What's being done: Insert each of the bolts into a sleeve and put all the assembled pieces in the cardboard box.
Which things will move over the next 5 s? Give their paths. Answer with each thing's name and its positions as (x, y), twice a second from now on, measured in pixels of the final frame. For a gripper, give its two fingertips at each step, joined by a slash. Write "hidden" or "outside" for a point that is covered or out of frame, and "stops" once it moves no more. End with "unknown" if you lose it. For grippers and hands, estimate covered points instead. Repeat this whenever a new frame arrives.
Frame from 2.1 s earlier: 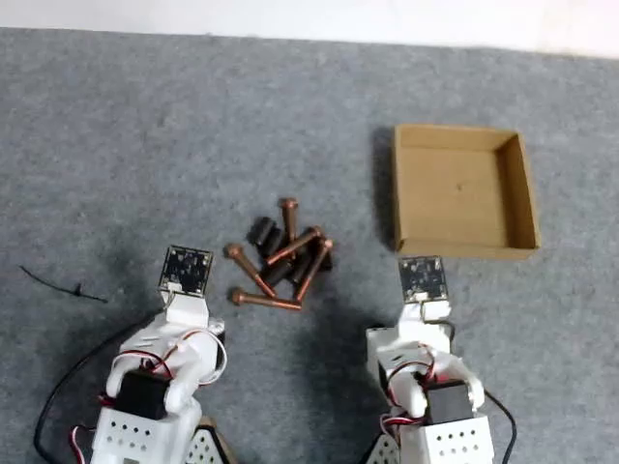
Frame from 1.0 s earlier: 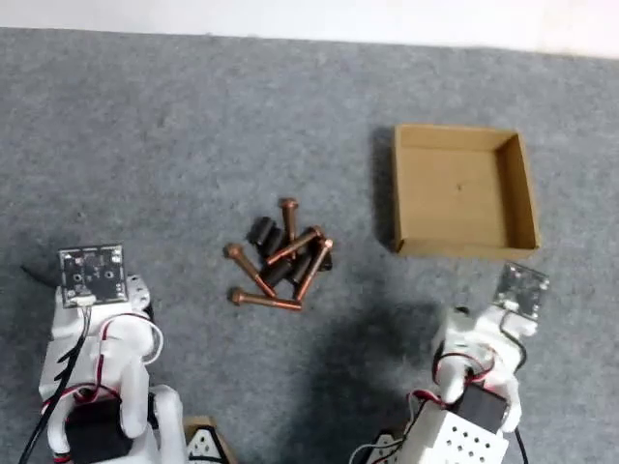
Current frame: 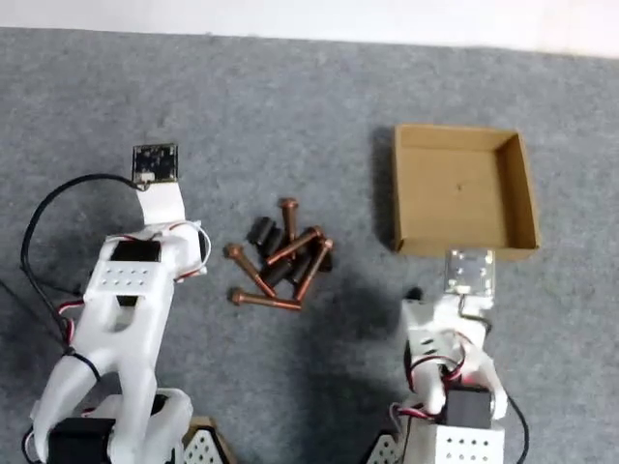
copper bolt: (251, 270) (251, 270) (251, 271) (238, 285) stops
copper bolt: (265, 301) (265, 301) (266, 304) (265, 312) stops
copper bolt: (313, 269) (313, 269) (309, 276) (303, 285) (309, 274) (309, 276) (309, 289) (309, 299) stops
black sleeve: (321, 253) (321, 253) (321, 253) hidden hidden hidden hidden (342, 254) (345, 253) hidden hidden
black sleeve: (277, 273) (277, 273) (277, 273) (267, 280) stops
left gripper: (177, 259)/(185, 258) (178, 257)/(186, 256) (178, 257)/(186, 256) (178, 257)/(186, 256) (178, 257)/(186, 256) (178, 257)/(186, 256) (178, 257)/(186, 256) (178, 257)/(186, 256) (183, 258)/(193, 257) (206, 264)/(226, 261) (212, 276)/(239, 267)
right gripper: (411, 291)/(420, 290) (353, 251)/(379, 246) (315, 253)/(346, 245) (296, 259)/(327, 246) (298, 256)/(330, 246) (308, 255)/(331, 246) (320, 253)/(342, 246) (331, 251)/(352, 246) (338, 250)/(359, 245) (353, 248)/(374, 244) (359, 244)/(380, 240)

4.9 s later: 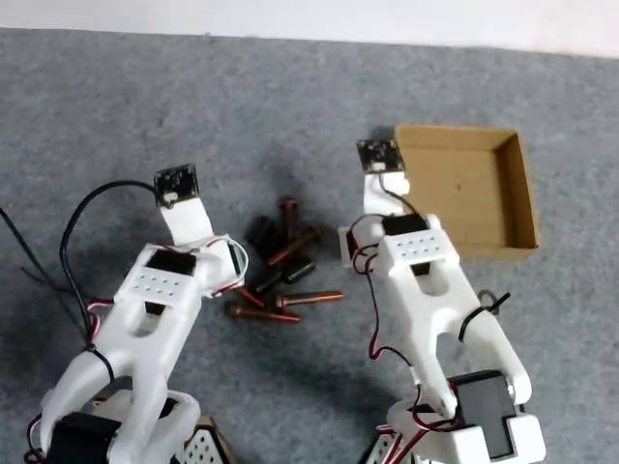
copper bolt: (236, 285) (236, 285) (237, 287) (225, 277) (208, 257) (194, 227) (220, 215) (250, 225) (273, 224) (277, 223) (280, 225)
copper bolt: (263, 314) (263, 314) (262, 317) (261, 327) stops
black sleeve: hidden hidden hidden hidden (357, 239) (339, 247) (309, 259) (303, 261) (304, 264) stops
left gripper: (211, 274)/(238, 266) (219, 283)/(246, 273) (222, 282)/(246, 273) (219, 272)/(230, 268) (201, 253)/(213, 249) (186, 226)/(200, 220) (214, 213)/(230, 208) (244, 221)/(260, 217) (264, 220)/(281, 217) (268, 219)/(286, 217) (271, 222)/(288, 219)
right gripper: (359, 245)/(380, 241) (358, 241)/(379, 237) (358, 243)/(379, 239) (355, 243)/(377, 239) (349, 244)/(371, 240) (328, 253)/(350, 246) (298, 264)/(318, 251) (291, 266)/(312, 252) (292, 269)/(312, 255) stops

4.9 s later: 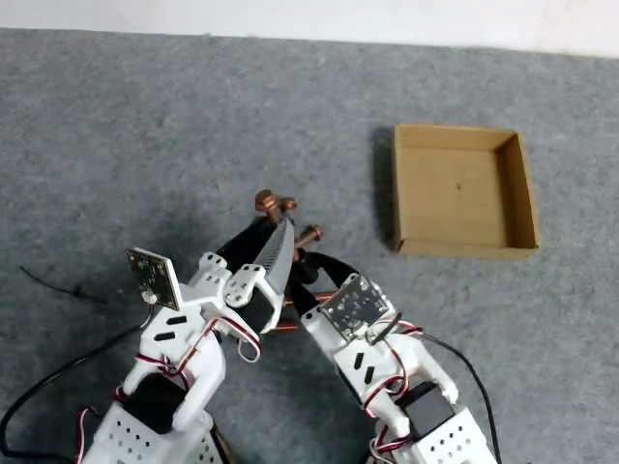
copper bolt: (278, 223) (286, 232) (288, 235) (295, 249) (306, 264) (312, 269) (340, 256) (386, 235) (411, 191) (434, 198) (448, 210)
black sleeve: (305, 266) (302, 276) (303, 272) (305, 268) (308, 266) (310, 265) (338, 251) (385, 228) (409, 185) (434, 192) hidden
left gripper: (269, 219)/(286, 217) (276, 228)/(292, 226) (277, 230)/(294, 228) (285, 240)/(302, 239) (277, 239)/(314, 240) (239, 222)/(281, 216) (214, 217)/(239, 209) (205, 223)/(211, 223) (206, 230)/(213, 231) stops
right gripper: (292, 271)/(312, 256) (290, 281)/(311, 266) (291, 277)/(312, 262) (293, 273)/(314, 259) (296, 270)/(317, 256) (298, 269)/(319, 255) (326, 253)/(347, 242) (371, 226)/(394, 222) (396, 185)/(419, 185) (422, 192)/(445, 196) (426, 197)/(457, 205)

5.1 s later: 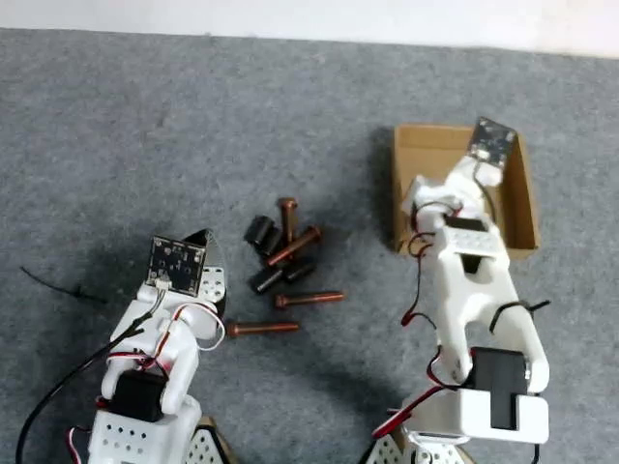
copper bolt: (451, 213) (434, 221) (395, 221) (386, 220) (389, 217) (443, 215) (485, 220) (487, 216) stops
black sleeve: hidden (437, 219) (397, 219) (388, 218) (391, 215) hidden hidden hidden (489, 214) stops
cardboard box: (464, 191) (452, 195) (417, 199) (410, 200) (413, 200) (453, 188) (482, 186) stops
left gripper: (206, 230)/(213, 231) (195, 228)/(201, 229) (195, 228)/(201, 229) (195, 228)/(201, 229) (195, 228)/(201, 229) (195, 228)/(201, 229) (195, 228)/(201, 229) (196, 228)/(202, 229) (196, 228)/(202, 229) (189, 227)/(194, 227) (189, 227)/(194, 227)
right gripper: (426, 197)/(458, 207) (377, 224)/(406, 223) (342, 224)/(369, 221) (328, 243)/(357, 238) (350, 238)/(373, 236) (397, 224)/(414, 225) (426, 216)/(440, 218) (416, 214)/(431, 215) (359, 225)/(377, 224) (307, 268)/(328, 262) (288, 276)/(314, 266)

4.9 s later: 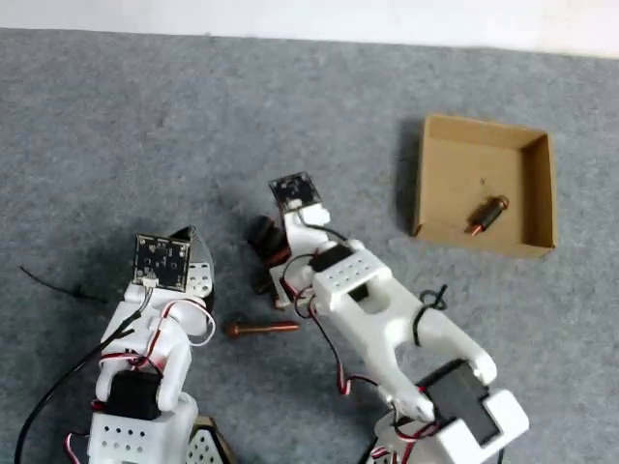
right gripper: (289, 277)/(314, 268) (286, 270)/(314, 261) (284, 269)/(315, 260) (287, 273)/(315, 264) (300, 270)/(317, 264) (328, 251)/(345, 247) (327, 250)/(350, 246) (306, 264)/(335, 257) (304, 259)/(334, 251) (307, 256)/(332, 246) (315, 252)/(337, 241)

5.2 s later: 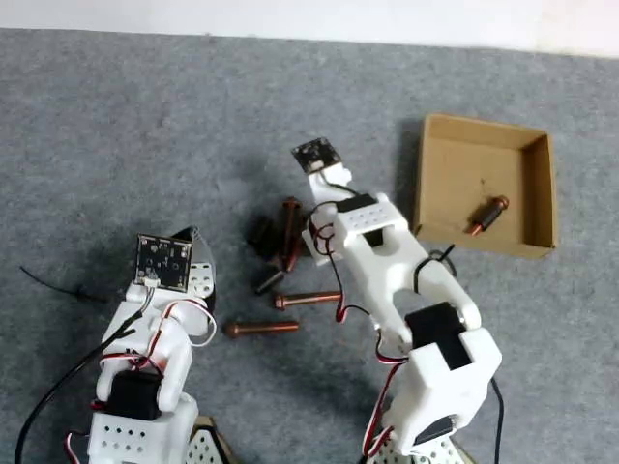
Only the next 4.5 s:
black sleeve: hidden hidden (356, 242) (370, 236) (384, 231) (390, 229) stops
left gripper: (191, 227)/(196, 228) (191, 227)/(196, 228) (199, 228)/(205, 229) (211, 223)/(224, 226) (223, 217)/(242, 223) (263, 230)/(286, 238) (274, 226)/(297, 231) stops
right gripper: (320, 249)/(340, 239) (333, 254)/(353, 245) (346, 250)/(368, 242) (360, 243)/(382, 236) (373, 236)/(396, 231) (378, 233)/(401, 229) stops

